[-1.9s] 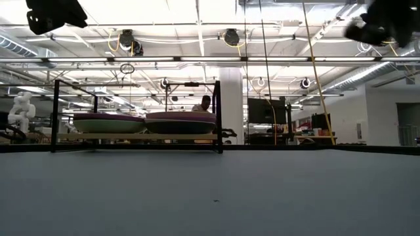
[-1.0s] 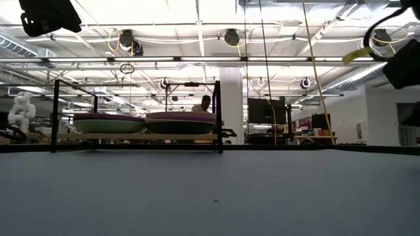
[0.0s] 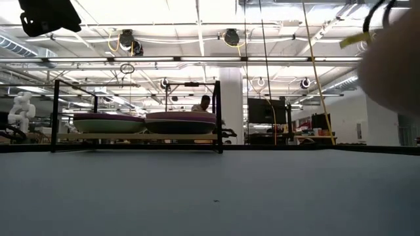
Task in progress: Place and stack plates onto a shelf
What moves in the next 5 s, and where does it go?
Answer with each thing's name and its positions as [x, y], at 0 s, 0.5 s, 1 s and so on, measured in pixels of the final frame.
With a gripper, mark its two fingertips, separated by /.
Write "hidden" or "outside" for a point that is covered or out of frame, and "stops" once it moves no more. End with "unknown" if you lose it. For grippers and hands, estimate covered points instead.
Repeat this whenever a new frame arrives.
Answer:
pink plate: [412, 66] [351, 22] [284, 7] [250, 5] [236, 25] [228, 47] [224, 48] [220, 48] [218, 34] [202, 13] [175, 13]
robot's left gripper: [80, 31]/[80, 24] [84, 27]/[84, 20] [88, 13]/outside outside [147, 17]/outside [164, 37]/[179, 4] [172, 49]/[184, 29] [179, 53]/[185, 44] [183, 47]/[184, 45] [174, 29]/[174, 28] [149, 26]/[149, 25]
robot's right gripper: outside outside [331, 29]/[331, 29] [286, 22]/[286, 22] [275, 40]/[275, 40] [266, 55]/[266, 55] [260, 56]/[260, 56] [257, 53]/[257, 53] [249, 43]/[255, 50] [257, 18]/[268, 35] [262, 31]/[274, 46]

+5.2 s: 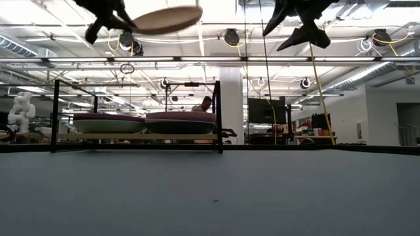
pink plate: [166, 20] [155, 35] [147, 50] [140, 65] [132, 80] [114, 90] [112, 97] [109, 109] [109, 115] stops
robot's left gripper: [141, 30]/[141, 29] [130, 41]/[130, 40] [126, 36]/[127, 36] [127, 61]/[128, 61] [119, 71]/[120, 71] [109, 79]/[110, 79] [112, 85]/[113, 85] [108, 90]/[108, 90] [108, 90]/[110, 90] [118, 73]/[119, 70] [114, 68]/[114, 67]
robot's right gripper: [263, 35]/[275, 50] [264, 36]/[276, 51] [259, 31]/[271, 47] [259, 31]/[272, 47] [260, 32]/[272, 48] [252, 32]/[263, 50] [251, 29]/[262, 48] stops

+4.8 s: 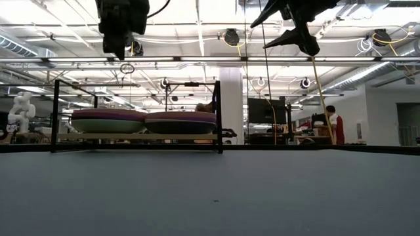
robot's left gripper: [122, 60]/[122, 60] [109, 83]/[109, 83] [111, 106]/[111, 106] [107, 119]/[107, 119] [115, 117]/[115, 117] [118, 80]/[118, 80] [123, 25]/[123, 24] [137, 7]/[137, 7] [136, 27]/[135, 27] [123, 53]/[123, 53] [117, 54]/[116, 54]
robot's right gripper: [252, 27]/[262, 47] [252, 26]/[261, 45] [252, 25]/[261, 45] [252, 25]/[261, 45] [252, 24]/[260, 44] [249, 17]/[250, 28] [251, 13]/[251, 13] [250, 14]/[250, 15] [274, 46]/[274, 46] [295, 68]/[295, 68] [301, 72]/[301, 72]

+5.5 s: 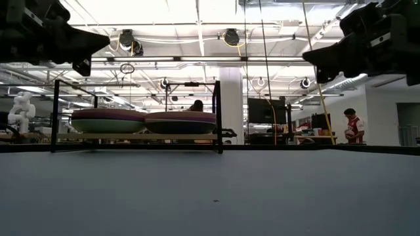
robot's left gripper: [109, 39]/[109, 39] [97, 53]/[97, 53] [97, 52]/[97, 52] [97, 53]/[97, 52] [97, 53]/[97, 53] [98, 48]/[98, 48] stops
robot's right gripper: [307, 65]/[307, 65] [315, 56]/[315, 56] [337, 54]/[337, 54] stops

